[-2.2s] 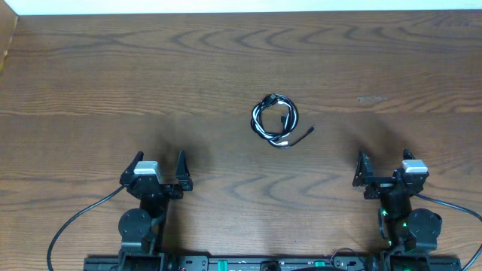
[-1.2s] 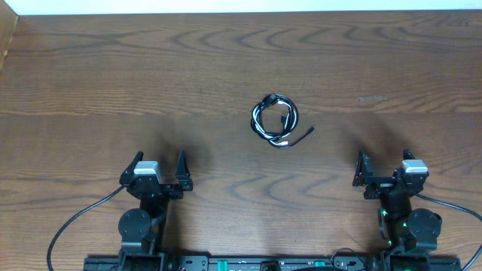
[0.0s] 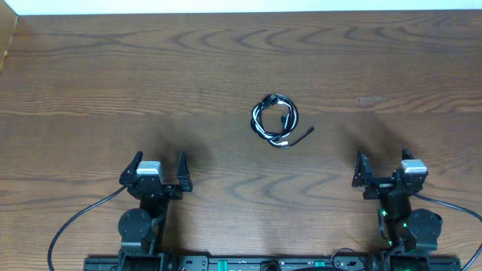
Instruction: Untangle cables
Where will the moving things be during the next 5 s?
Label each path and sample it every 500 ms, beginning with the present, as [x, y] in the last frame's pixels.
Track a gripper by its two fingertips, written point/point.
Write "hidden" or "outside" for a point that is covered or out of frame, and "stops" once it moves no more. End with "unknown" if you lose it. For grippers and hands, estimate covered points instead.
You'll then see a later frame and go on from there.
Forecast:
black cable: [276, 120] [276, 120] [276, 120] [276, 120] [276, 120] [276, 120] [276, 119] [272, 114] [269, 109] [266, 100] [260, 111]
white cable: [275, 121] [275, 121] [275, 121] [275, 121] [275, 121] [275, 121] [274, 120] [272, 116] [269, 111] [267, 103] [261, 114]
robot's left gripper: [142, 154]/[182, 154] [131, 131]/[176, 133] [160, 102]/[201, 112] [172, 83]/[209, 84] [207, 82]/[234, 81] [251, 98]/[270, 98] [258, 106]/[266, 106] [262, 101]/[263, 101] [265, 83]/[266, 82] [264, 64]/[265, 64] [260, 76]/[261, 76]
robot's right gripper: [360, 151]/[400, 150] [356, 146]/[397, 138] [351, 105]/[391, 94] [340, 58]/[371, 49] [326, 58]/[346, 60] [337, 71]/[358, 75] [341, 76]/[361, 80] [342, 75]/[359, 78] [322, 76]/[338, 76] [304, 84]/[320, 82] [280, 103]/[293, 95]

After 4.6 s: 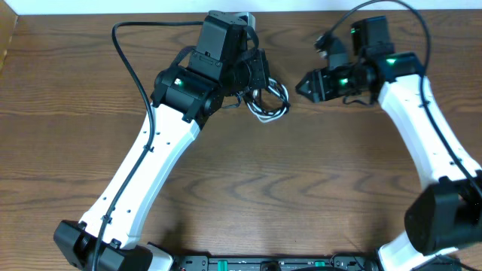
black cable: [266, 99] [259, 114] [261, 123] [268, 129] [272, 131] [273, 130] [270, 128] [276, 126] [281, 124] [277, 117] [272, 111]
white cable: [267, 102] [260, 117] [263, 125] [271, 129] [275, 131] [275, 130] [273, 127] [278, 127] [282, 126] [277, 121] [278, 112]
robot's left gripper: [263, 65]/[265, 65] [258, 80]/[260, 80] [255, 94]/[256, 93] [239, 113]/[241, 113] [241, 122]/[242, 122] [241, 122]/[242, 122] [241, 122]/[242, 121] [248, 120]/[249, 120] [259, 119]/[275, 117] [259, 102]/[275, 104] [254, 95]/[266, 94]
robot's right gripper: [297, 89]/[313, 85] [278, 105]/[291, 97] [278, 110]/[292, 104] [277, 113]/[288, 108] [278, 120]/[289, 114] [284, 120]/[290, 116] [286, 122]/[286, 122] [292, 110]/[292, 110] [292, 110]/[292, 110] [290, 108]/[290, 108] [286, 102]/[286, 102]

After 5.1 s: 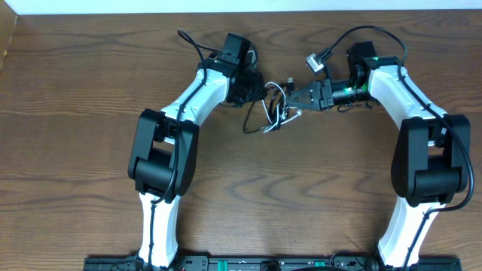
black cable: [271, 110] [283, 107] [314, 111] [314, 111] [314, 111] [314, 111] [314, 111] [303, 106] [297, 100] [302, 96] [307, 108]
white cable: [278, 111] [288, 111] [320, 117] [320, 117] [320, 117] [320, 117] [320, 117] [310, 115] [308, 105] [321, 93] [329, 95]
robot's left gripper: [254, 96]/[265, 94] [255, 100]/[264, 98] [256, 100]/[260, 99] [248, 85]/[259, 84] [238, 87]/[251, 85] [237, 89]/[251, 87] [237, 90]/[251, 87] [236, 90]/[251, 88] [242, 94]/[258, 91] [252, 97]/[270, 95] [271, 96]/[294, 94]
robot's right gripper: [288, 100]/[288, 100] [337, 113]/[337, 113] [355, 123]/[369, 126] [347, 97]/[358, 98] [329, 123]/[336, 123] [324, 119]/[336, 119] [331, 122]/[339, 122] [308, 120]/[308, 120] [297, 90]/[297, 90] [322, 61]/[322, 61] [340, 54]/[340, 54]

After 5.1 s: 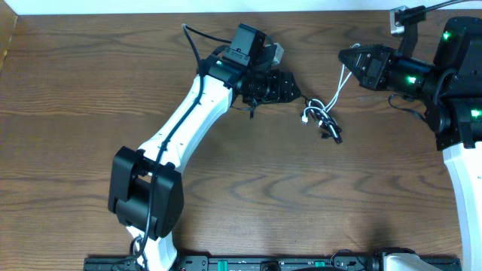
black cable: [308, 111] [316, 112] [320, 114] [332, 121] [321, 117] [303, 90] [278, 90] [257, 95] [236, 101] [233, 114] [227, 121]
white cable: [331, 96] [336, 100] [337, 102] [344, 109] [346, 102] [367, 110] [368, 108] [371, 113] [374, 117] [383, 129] [360, 133]
robot's left gripper: [277, 96]/[300, 94] [295, 104]/[315, 98] [305, 110]/[324, 101] [333, 115]/[342, 111] [326, 103]/[327, 103] [282, 90]/[283, 89] [255, 84]/[256, 84] [208, 79]/[210, 78] [185, 81]/[187, 81] [155, 95]/[157, 94] [194, 95]/[195, 94]
robot's right gripper: [340, 54]/[340, 54] [342, 58]/[342, 58] [343, 58]/[343, 58] [344, 59]/[344, 59] [374, 63]/[374, 63] [443, 100]/[443, 100] [412, 104]/[412, 104] [456, 125]/[456, 125] [456, 118]/[456, 118] outside [416, 88]/[436, 105]

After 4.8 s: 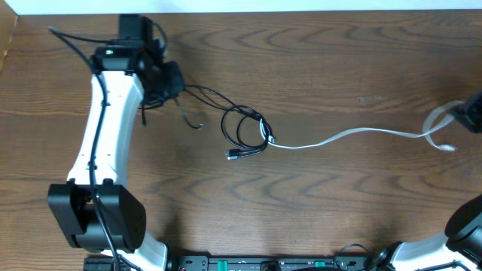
black cable: [224, 120] [230, 122] [230, 122] [228, 128] [227, 123] [227, 116] [234, 111] [246, 108] [258, 99] [263, 96] [263, 96]
white cable: [371, 134] [344, 132] [339, 132] [339, 132] [329, 123] [316, 111] [311, 107] [312, 108] [317, 101] [320, 97] [322, 96]
robot's left gripper: [178, 92]/[179, 91] [197, 99]/[199, 98] [186, 98]/[189, 97] [182, 99]/[185, 98] [186, 102]/[189, 101] [199, 105]/[200, 104] [212, 99]/[231, 96] [227, 90]/[251, 91] [247, 81]/[266, 80] [237, 84]/[259, 67] [247, 84]/[264, 57]
robot's right gripper: [449, 108]/[451, 110] [373, 78]/[395, 90] [290, 87]/[306, 92] [252, 113]/[265, 116] [243, 122]/[252, 125] [240, 103]/[240, 103] [258, 77]/[258, 77] [268, 69]/[268, 69] [275, 64]/[275, 64] [288, 57]/[288, 57] [288, 57]/[288, 57]

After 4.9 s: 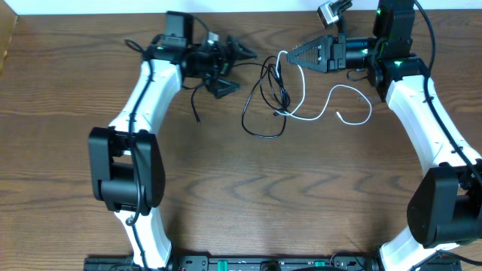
black cable: [263, 96] [265, 96] [266, 96] [247, 102] [236, 101] [231, 82] [230, 74] [231, 73] [218, 87] [202, 100] [199, 101]
white cable: [322, 96] [322, 96] [321, 96] [300, 117] [290, 114] [279, 104] [275, 99] [275, 99] [278, 99] [303, 96] [366, 73]
robot's left gripper: [241, 84]/[257, 56] [267, 76]/[284, 48] [285, 72]/[290, 65] [268, 77]/[269, 76] [257, 77]/[258, 76] [245, 66]/[245, 65] [242, 52]/[243, 51] [242, 52]/[243, 52] [229, 63]/[230, 62] [210, 76]/[211, 76] [209, 77]/[210, 76]
robot's right gripper: [288, 57]/[288, 57] [288, 57]/[288, 57] [288, 57]/[288, 57] [292, 46]/[292, 46] [310, 37]/[309, 36] [296, 47]/[294, 48] [281, 64]/[276, 65] [250, 83]/[249, 83] [269, 81]/[269, 81] [316, 84]/[316, 84] [400, 45]/[400, 45]

